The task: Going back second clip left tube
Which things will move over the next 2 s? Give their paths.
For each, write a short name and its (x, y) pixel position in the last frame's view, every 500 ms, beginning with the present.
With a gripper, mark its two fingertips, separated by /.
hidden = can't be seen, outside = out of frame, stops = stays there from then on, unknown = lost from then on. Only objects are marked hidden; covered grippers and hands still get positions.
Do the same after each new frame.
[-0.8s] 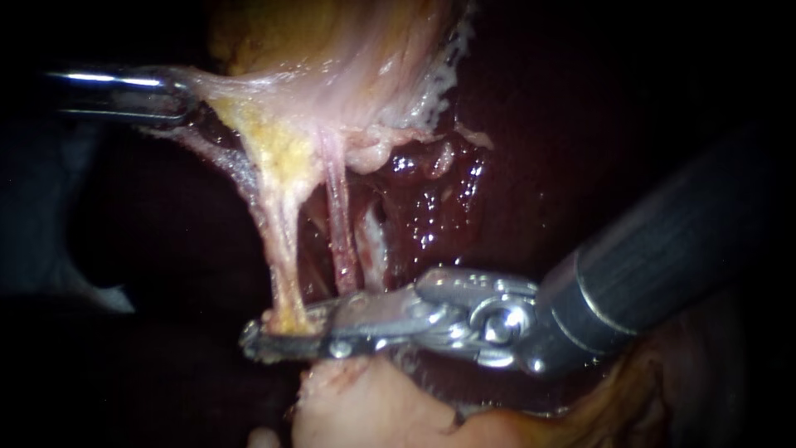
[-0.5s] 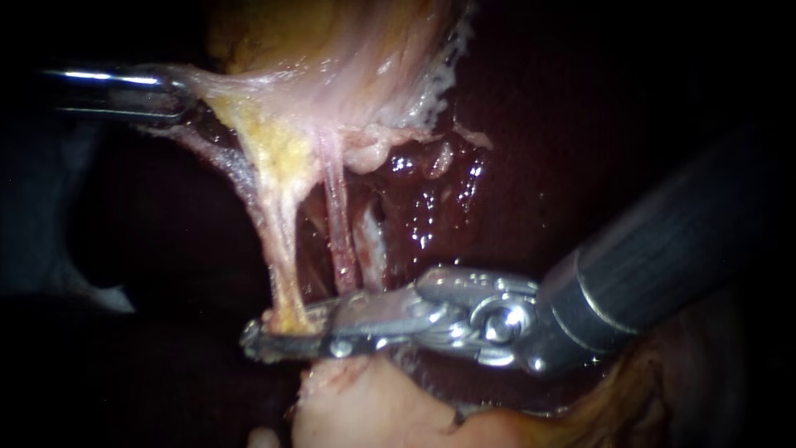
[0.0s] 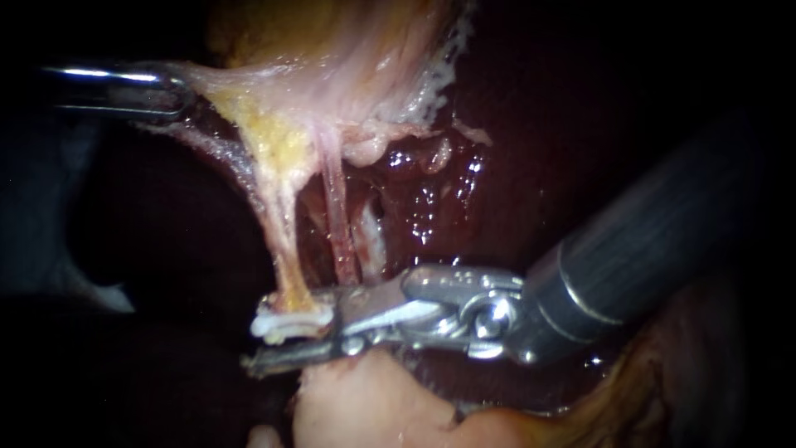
white surgical clip: (291, 321) (294, 301) (298, 302) (303, 303) (306, 304)
left gripper: (197, 88)/(190, 112) (197, 90)/(190, 112) (206, 93)/(199, 116) (216, 97)/(208, 120) (221, 100)/(214, 122)
right gripper: (261, 302)/(245, 366) (311, 256)/(300, 329) (371, 242)/(364, 317) (431, 227)/(428, 306) (468, 218)/(466, 299)

